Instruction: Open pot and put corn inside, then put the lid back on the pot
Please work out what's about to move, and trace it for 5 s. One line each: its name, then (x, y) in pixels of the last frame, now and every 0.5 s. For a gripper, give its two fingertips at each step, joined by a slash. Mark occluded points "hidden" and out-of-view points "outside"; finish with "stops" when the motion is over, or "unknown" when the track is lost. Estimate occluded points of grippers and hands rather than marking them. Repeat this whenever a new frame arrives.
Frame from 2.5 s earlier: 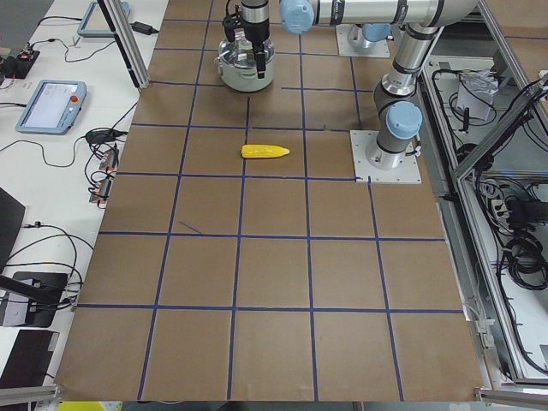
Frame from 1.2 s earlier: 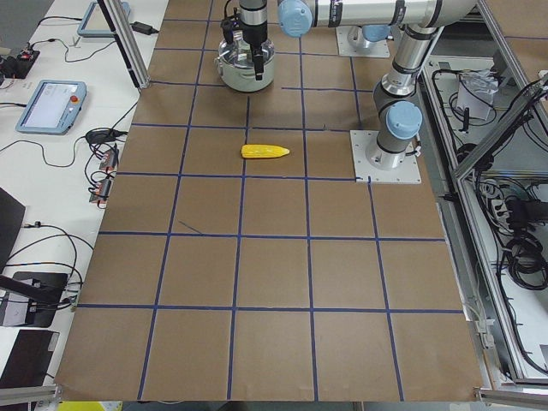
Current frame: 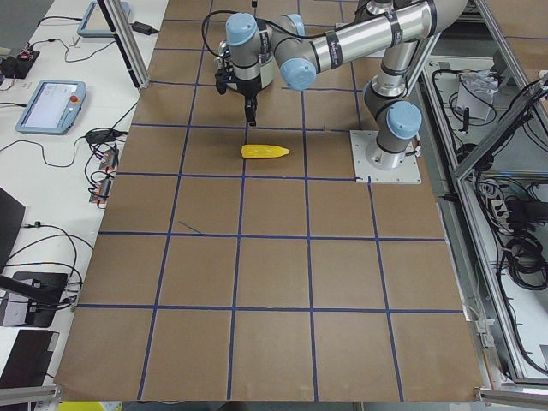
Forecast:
yellow corn cob: (265, 152) (265, 152) (265, 152) (265, 152) (265, 152) (265, 152) (265, 152) (265, 152) (265, 152) (264, 142) (262, 122)
robot's left gripper: (254, 125)/(255, 106) (251, 136)/(252, 117) (255, 147)/(252, 129) (256, 155)/(253, 137) (259, 161)/(256, 144) (258, 161)/(255, 144) (256, 160)/(254, 144) (258, 161)/(255, 144) (258, 160)/(255, 145) (257, 157)/(256, 150) (252, 144)/(252, 140)
robot's right gripper: (254, 7)/outside (250, 17)/(251, 6) (254, 25)/(256, 14) (252, 34)/(254, 22) (246, 42)/(248, 30) (245, 46)/(245, 34) stops

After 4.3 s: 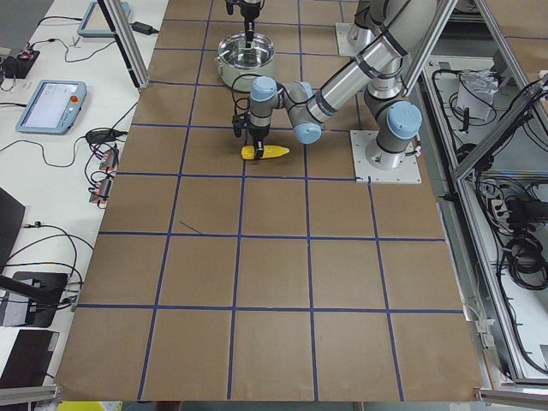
yellow corn cob: (265, 152) (263, 132) (261, 112) (260, 95) (260, 87) (262, 82) (258, 70) (253, 56) (248, 42) (246, 45) (246, 52)
glass pot lid: (246, 49) (246, 47) (246, 46) (246, 40) (247, 24) hidden hidden hidden hidden hidden hidden
robot's left gripper: (257, 159)/(256, 147) (255, 154)/(254, 148) (252, 127)/(251, 123) (252, 98)/(251, 94) (253, 93)/(252, 89) (255, 87)/(253, 83) (257, 66)/(255, 63) (250, 48)/(248, 44) (241, 43)/(240, 40) (240, 47)/(239, 44) (237, 51)/(236, 48)
robot's right gripper: (248, 47)/(247, 40) (247, 46)/(246, 37) (246, 44)/(246, 37) (247, 36)/(246, 29) (254, 5)/outside outside outside outside outside stops

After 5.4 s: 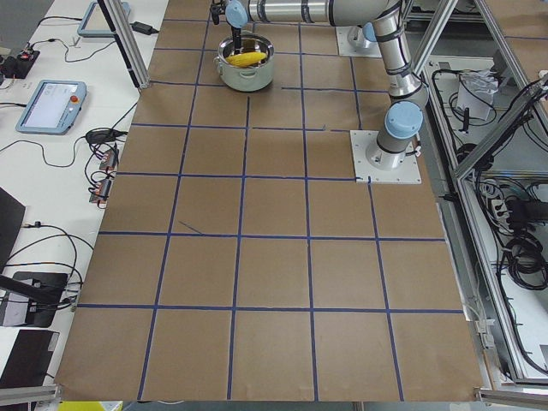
glass pot lid: hidden hidden hidden hidden (247, 27) (247, 31) (247, 38) (247, 44) (246, 47) stops
robot's left gripper: (237, 54)/(236, 44) (237, 54)/(236, 41) (238, 64)/(240, 49) (256, 88)/(252, 71) (257, 99)/(253, 81) (255, 99)/(251, 81) (255, 90)/(251, 72) (255, 91)/(251, 73) (257, 92)/(252, 74) (260, 90)/(255, 73) (257, 87)/(253, 70)
robot's right gripper: outside outside outside (261, 8)/(261, 1) (250, 22)/(250, 15) (247, 33)/(247, 26) (246, 37)/(246, 30) (247, 41)/(247, 34) stops

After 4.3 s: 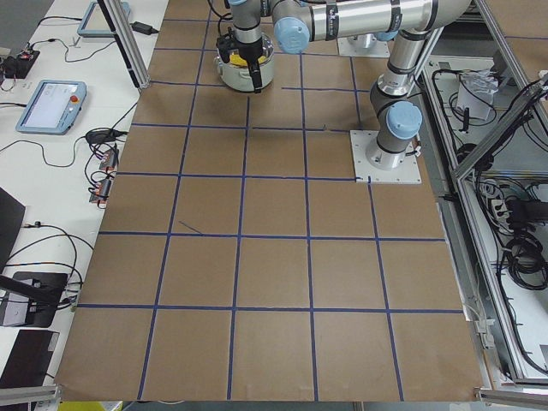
robot's right gripper: (245, 43)/(246, 35) (245, 43)/(246, 36) (246, 43)/(246, 36) (246, 43)/(246, 36) (246, 43)/(246, 36) (245, 43)/(245, 31) (240, 30)/(240, 17) (250, 4)/outside outside outside outside

